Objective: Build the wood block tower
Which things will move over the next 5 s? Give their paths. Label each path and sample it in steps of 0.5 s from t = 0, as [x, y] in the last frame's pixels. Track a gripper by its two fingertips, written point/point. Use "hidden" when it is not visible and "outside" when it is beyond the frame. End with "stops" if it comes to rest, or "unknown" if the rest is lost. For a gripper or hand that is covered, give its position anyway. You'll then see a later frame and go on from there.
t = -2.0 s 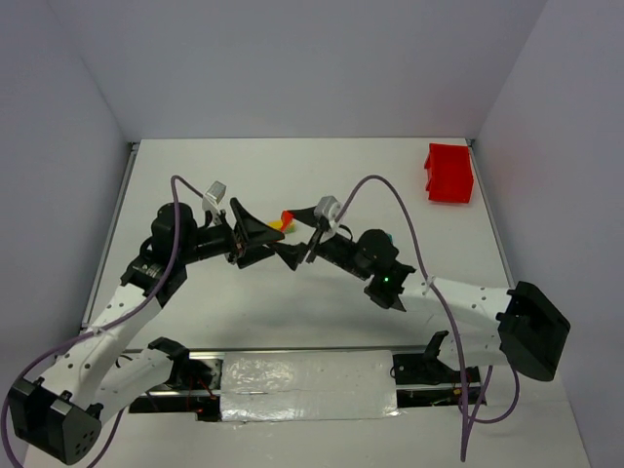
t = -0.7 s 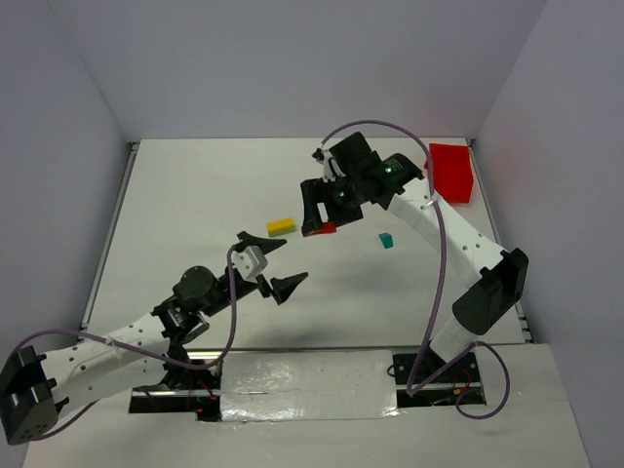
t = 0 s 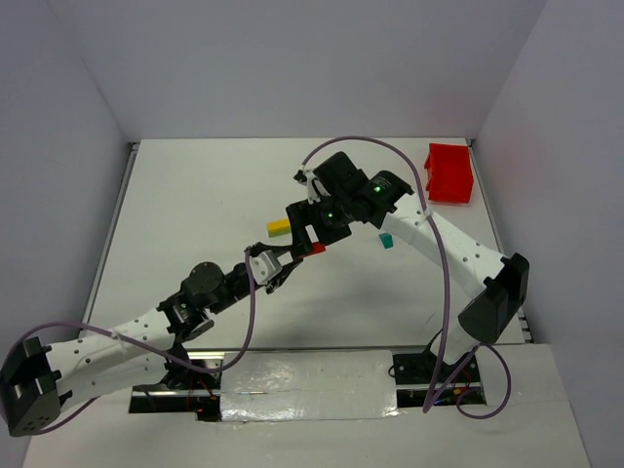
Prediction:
red arch block: [310, 251] [307, 247] [302, 244] [298, 241] [293, 239] [292, 225] [289, 218] [276, 206] [276, 210] [278, 214] [279, 217]
robot's left gripper: [294, 246]/[302, 257] [293, 245]/[300, 257] [285, 242]/[293, 253] [284, 238]/[293, 247] [278, 238]/[287, 247] [251, 223]/[282, 240] [155, 241]/[196, 232] [160, 251]/[201, 248] [158, 249]/[199, 246] [163, 248]/[203, 246] [165, 248]/[205, 246]
robot's right gripper: [294, 256]/[319, 245] [292, 254]/[315, 244] [286, 248]/[309, 241] [284, 242]/[308, 236] [278, 241]/[302, 233] [275, 229]/[300, 221] [274, 218]/[301, 214] [262, 206]/[289, 202] [262, 211]/[288, 205] [265, 215]/[290, 208] [269, 217]/[294, 211]

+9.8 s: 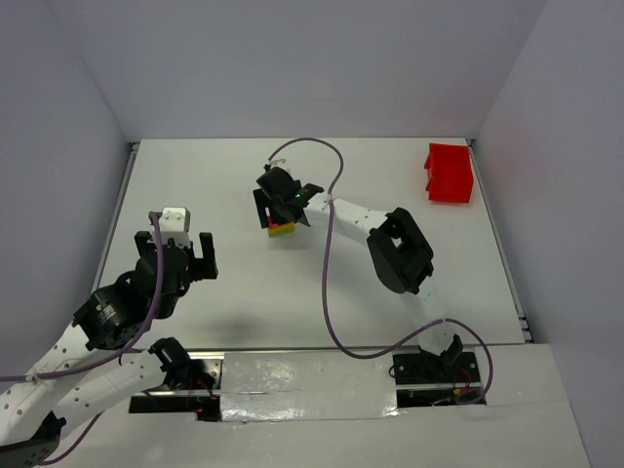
teal pentagon block: hidden hidden hidden hidden hidden hidden [386, 240] [386, 240] [386, 240] [378, 238] [352, 227]
robot's left gripper: [173, 247]/[213, 248] [173, 247]/[213, 248] [173, 247]/[213, 248] [174, 247]/[214, 249] [174, 247]/[214, 249] [175, 247]/[214, 249] [174, 247]/[214, 249] [181, 247]/[220, 250] [189, 248]/[227, 254] stops
robot's right gripper: [268, 220]/[293, 214] [268, 220]/[293, 214] [268, 221]/[293, 214] [268, 224]/[294, 217] [267, 225]/[295, 217] [267, 224]/[295, 217] [293, 216]/[323, 211] [357, 217]/[384, 216] [377, 232]/[398, 231] [381, 238]/[389, 238] [337, 226]/[345, 224]

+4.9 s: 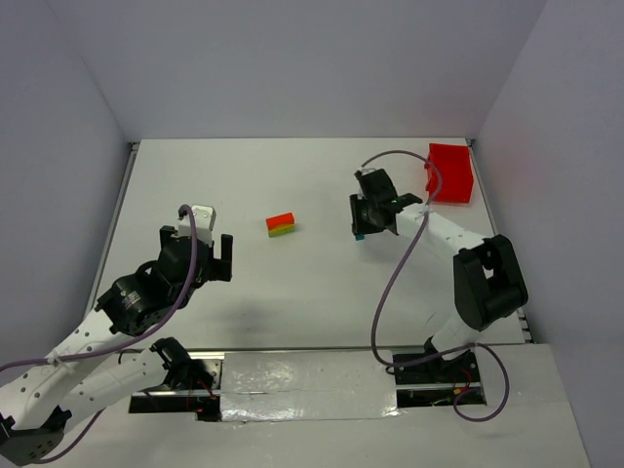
teal pentagon block: [360, 233] [299, 182] [285, 196] [279, 211] stops
robot's right gripper: [355, 230]/[363, 229] [300, 186]/[304, 178] [289, 202]/[288, 193] [280, 222]/[279, 213] stops

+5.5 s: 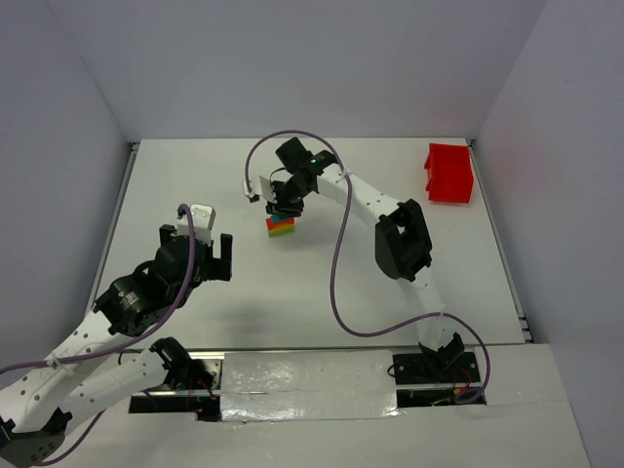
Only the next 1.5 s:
robot's left gripper: [192, 246]/[229, 253] [191, 246]/[229, 252] [143, 245]/[180, 233] [132, 246]/[169, 231]
robot's right gripper: [281, 220]/[278, 209] [282, 230]/[277, 202] [367, 194]/[402, 184] [404, 220]/[441, 222]

